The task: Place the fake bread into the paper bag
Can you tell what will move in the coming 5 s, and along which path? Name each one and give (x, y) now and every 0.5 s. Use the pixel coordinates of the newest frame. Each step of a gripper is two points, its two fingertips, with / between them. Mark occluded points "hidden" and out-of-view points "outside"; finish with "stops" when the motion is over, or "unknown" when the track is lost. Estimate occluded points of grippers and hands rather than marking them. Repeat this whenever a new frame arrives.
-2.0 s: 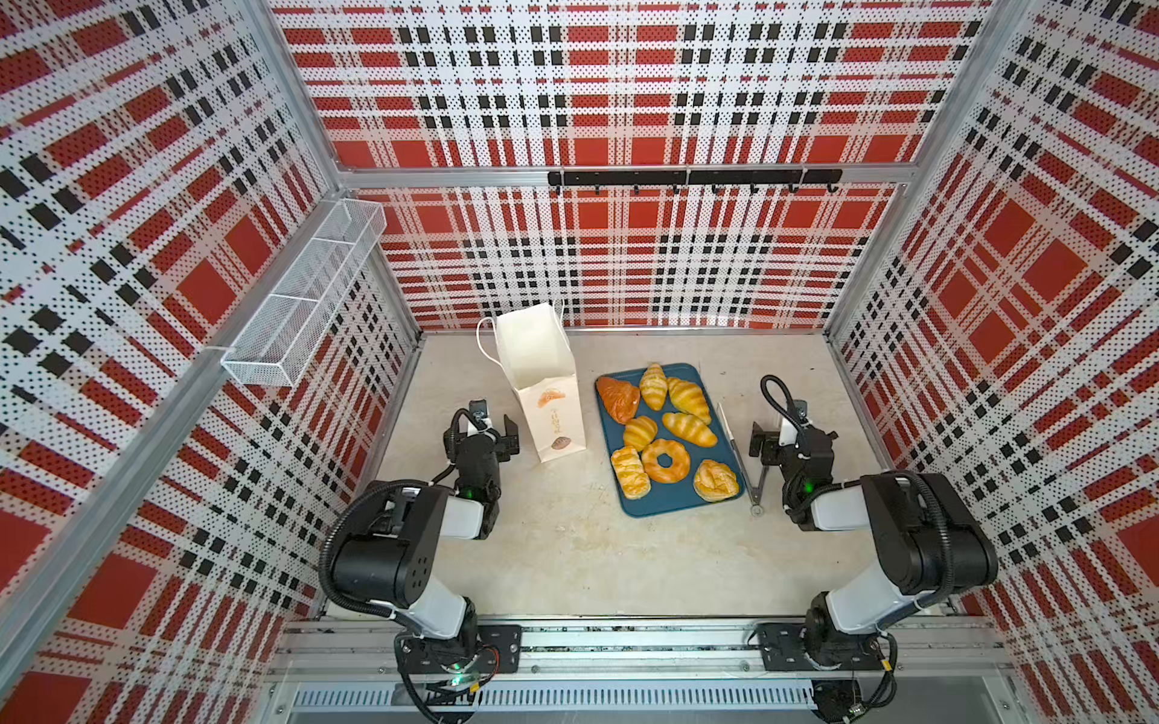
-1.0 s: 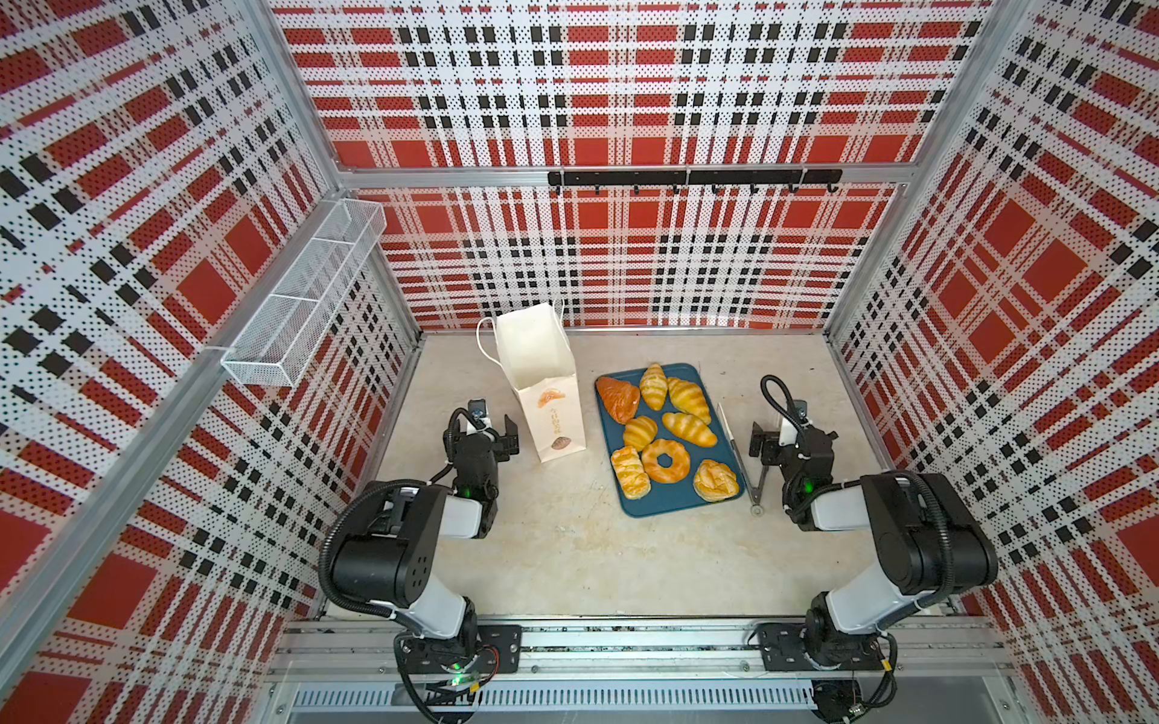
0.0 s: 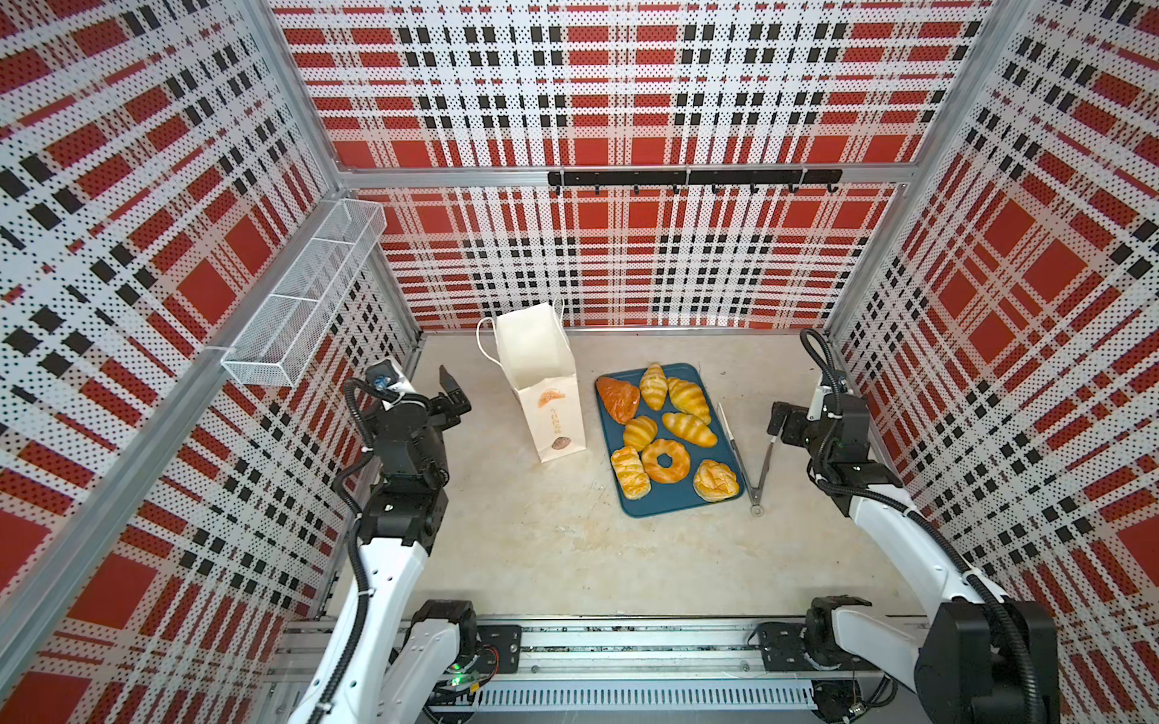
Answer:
white paper bag: (541, 382) (541, 382) (541, 382) (541, 382) (540, 383) (537, 386) (527, 395) stops
robot's left gripper: (387, 393)/(440, 370) (424, 375)/(481, 361) (462, 365)/(506, 357) (484, 368)/(508, 363) (496, 367)/(504, 365) (499, 365)/(500, 365) (485, 378)/(485, 378) (482, 384)/(483, 384) (465, 391)/(491, 381) (457, 393)/(507, 379) (467, 390)/(522, 380)
robot's right gripper: (776, 405)/(822, 415) (784, 418)/(831, 432) (790, 430)/(839, 444) (796, 437)/(846, 451) (797, 442)/(848, 456) (795, 451)/(845, 464) (787, 458)/(825, 469) (774, 465)/(803, 475) (765, 466)/(789, 475) (761, 467)/(783, 475) (762, 471)/(772, 474)

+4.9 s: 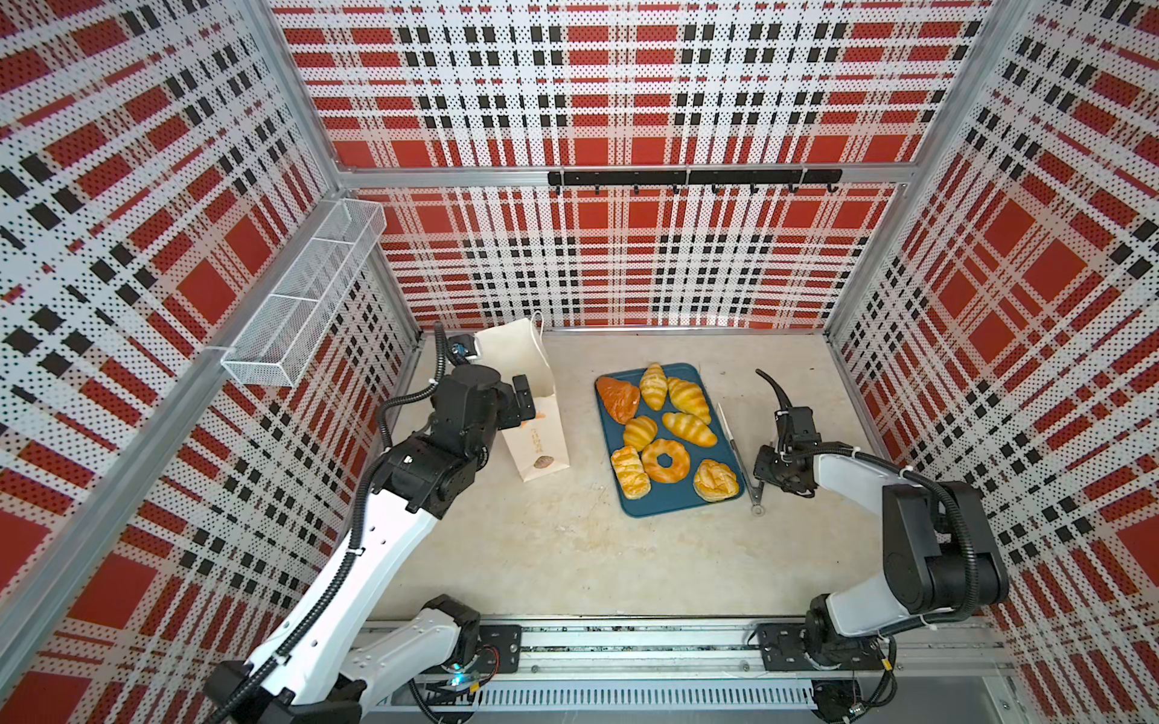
metal tongs with white tips: (751, 453) (759, 451) (751, 426) (743, 402) (736, 387) (728, 385) stops
robot's left gripper: (466, 391)/(520, 380) (476, 389)/(531, 382) (529, 386)/(585, 391) (613, 392)/(663, 410) (663, 384)/(702, 406) (683, 370)/(714, 390) (700, 369)/(723, 386) (708, 367)/(725, 382) (715, 372)/(726, 383) (719, 375)/(724, 379) (727, 374)/(729, 376)
robot's right gripper: (760, 470)/(775, 475) (769, 467)/(772, 468) (779, 441)/(783, 442) (756, 418)/(759, 419) (734, 406)/(736, 407) (721, 407)/(722, 407) stops

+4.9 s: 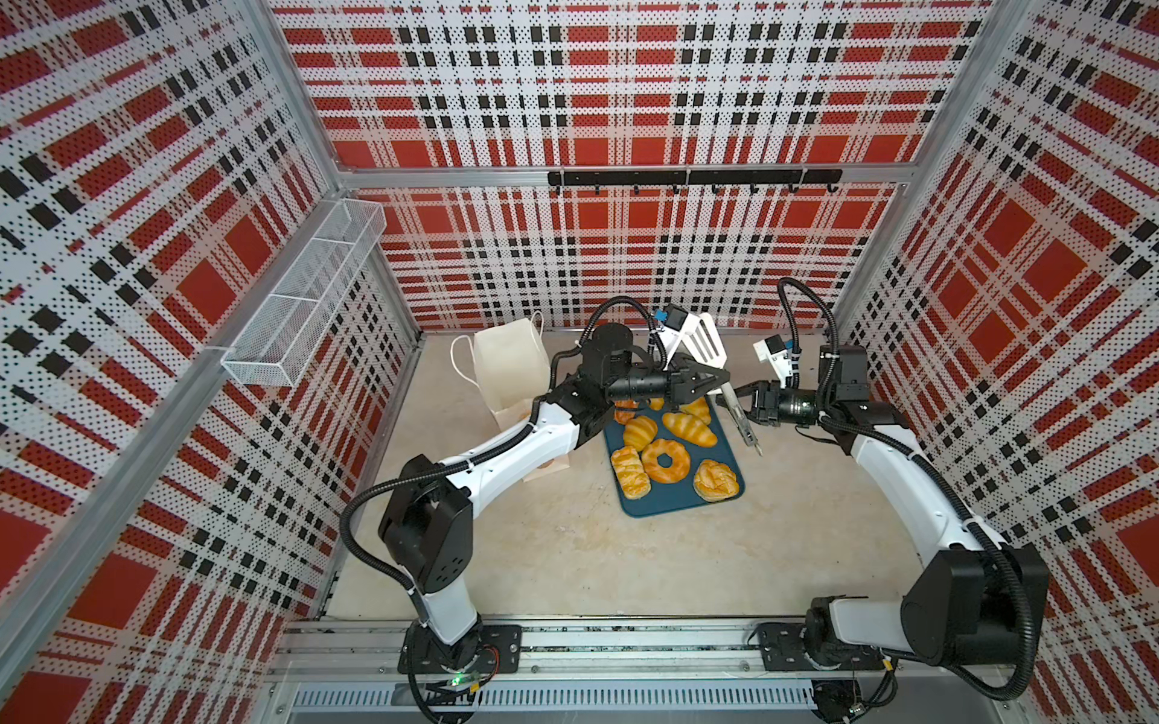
robot's right gripper: (716, 400)/(719, 402) (742, 383)/(754, 391) (745, 397)/(749, 400) (731, 403)/(732, 403) (720, 407)/(720, 408) (718, 403)/(718, 403) (719, 399)/(717, 398) (718, 400)/(717, 399) (715, 408)/(717, 408) stops

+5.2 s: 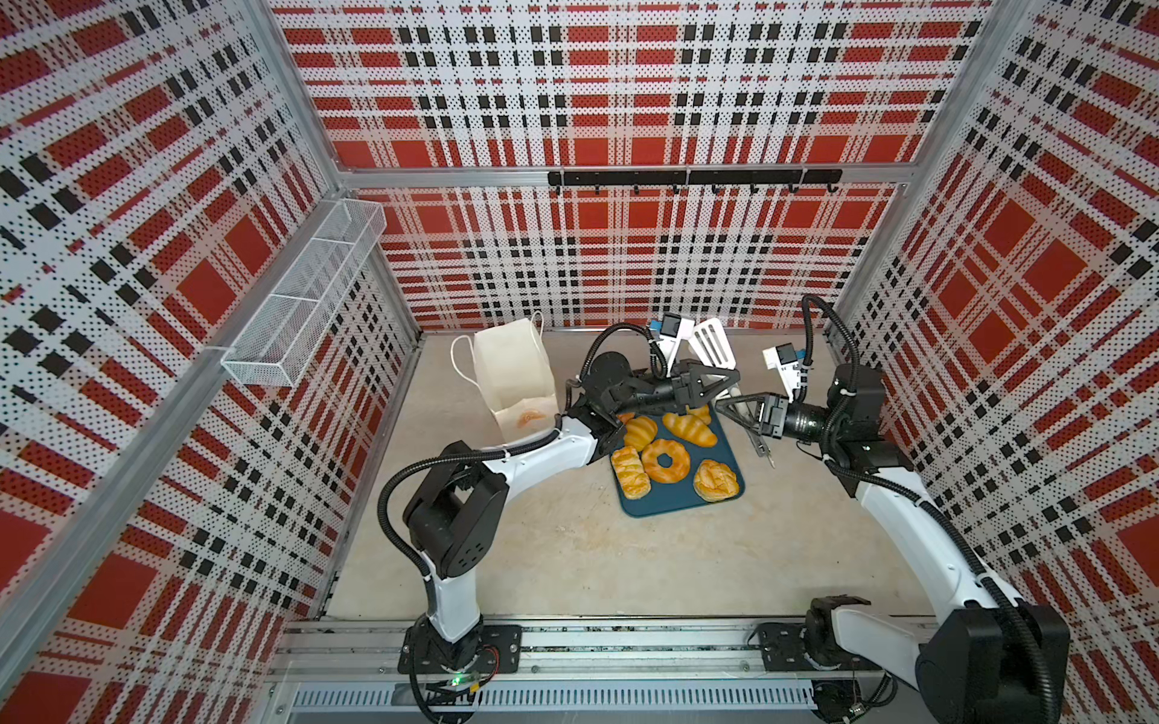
metal tongs with white tips: (735, 386) (737, 386) (738, 389) (742, 397) (751, 405) (759, 433) (755, 463) (749, 492) (738, 504) (729, 501) (729, 500)
robot's left gripper: (737, 373)/(738, 374) (740, 372)/(741, 374) (740, 373)/(741, 375) (728, 368)/(735, 374) (693, 364)/(715, 375) (665, 381)/(699, 391) (652, 404)/(694, 424) (627, 438)/(672, 466) (596, 465)/(643, 494) (561, 489)/(609, 512) (556, 491)/(605, 514)
robot's right gripper: (716, 406)/(720, 406) (718, 401)/(720, 400) (718, 404)/(721, 402) (721, 409)/(726, 411) (730, 412)/(744, 415) (738, 444)/(763, 446) (730, 477)/(760, 472) (736, 507)/(768, 504) (725, 524)/(757, 520) stops

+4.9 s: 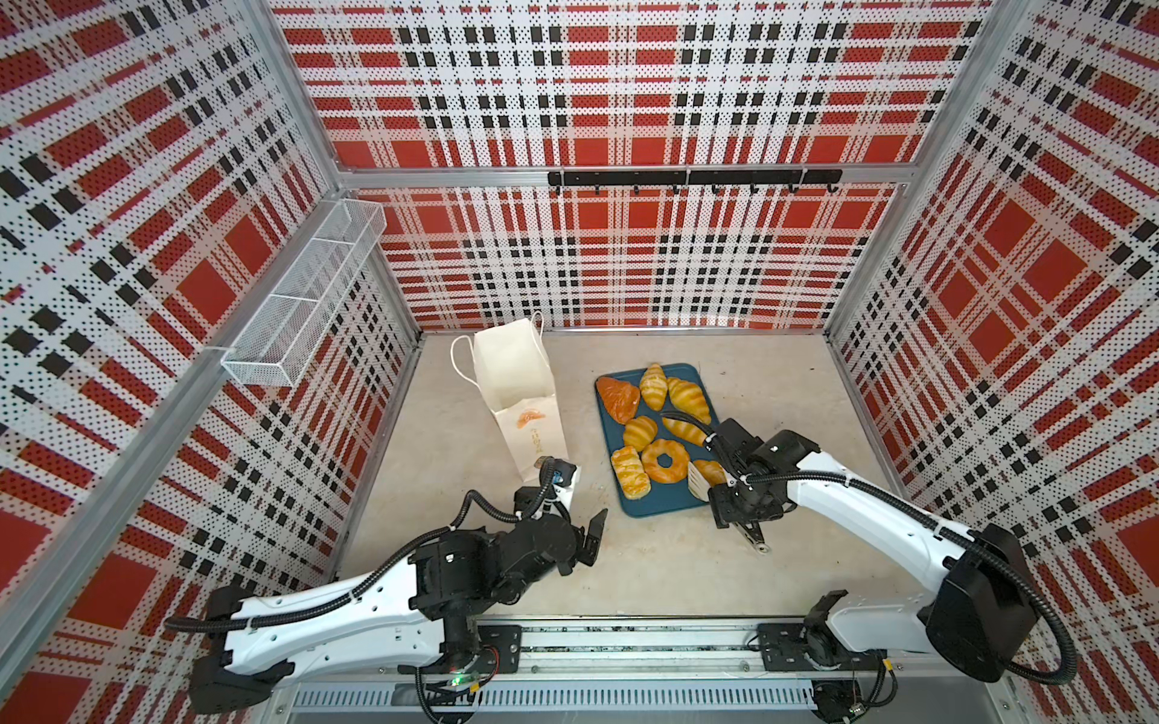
metal tongs with white tips: (728, 498) (731, 505) (724, 502) (724, 500) (727, 497) (727, 496) (713, 492) (675, 481) (641, 463) (628, 447) (596, 428)
round golden bread bun: (713, 478) (711, 478) (706, 478) (704, 478) (706, 473) (703, 465) (686, 455) (646, 439) (607, 421) (591, 402) (551, 378)
robot's left gripper: (555, 490)/(604, 512) (555, 494)/(604, 517) (554, 497)/(602, 519) (553, 498)/(601, 521) (550, 500)/(599, 522) (538, 500)/(587, 518) (510, 504)/(561, 515) (492, 510)/(543, 514) (491, 513)/(541, 516) (490, 515)/(540, 516) (484, 513)/(534, 508)
robot's right gripper: (719, 518)/(752, 513) (721, 526)/(753, 521) (717, 528)/(749, 522) (717, 523)/(745, 515) (724, 518)/(744, 512) (726, 513)/(745, 508) (710, 509)/(728, 503) (672, 498)/(690, 490) (637, 480)/(654, 472) (626, 465)/(642, 457) (591, 444)/(607, 435)

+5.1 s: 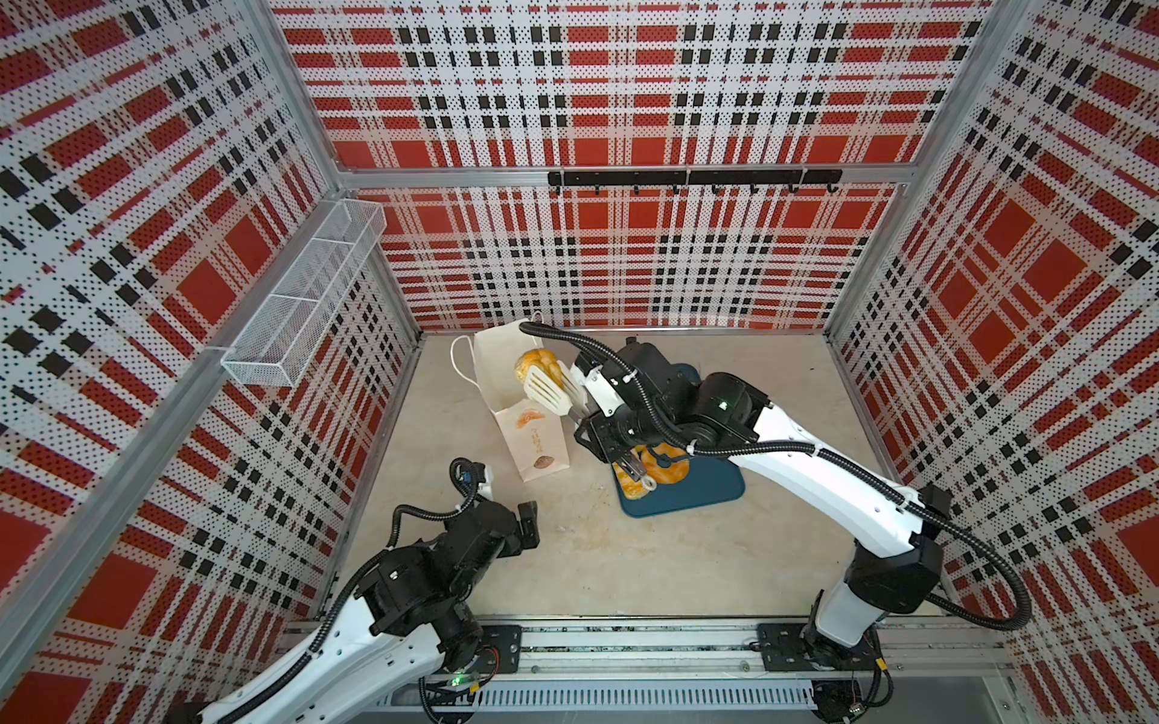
metal tongs with white tips: (585, 422) (558, 405) (560, 402) (564, 398) (569, 398) (576, 402) (584, 405) (639, 440) (695, 483) (691, 514) (679, 523)
round golden bread bun: (538, 371) (516, 358) (523, 357) (528, 354) hidden hidden hidden hidden hidden hidden hidden
robot's left gripper: (484, 513)/(534, 506) (486, 514)/(534, 504) (488, 514)/(536, 504) (489, 514)/(537, 504) (490, 515)/(537, 505) (492, 516)/(539, 506) (499, 517)/(546, 510) (516, 523)/(564, 523) (521, 527)/(570, 526) (519, 537)/(568, 536) (526, 545)/(575, 548)
robot's right gripper: (578, 437)/(593, 427) (552, 420)/(570, 410) (555, 417)/(577, 403) (561, 414)/(585, 398) (566, 412)/(592, 394) (564, 412)/(592, 393) (570, 418)/(598, 397) (636, 436)/(666, 416) (689, 490)/(720, 475) (685, 526)/(713, 515) (665, 541)/(694, 529)

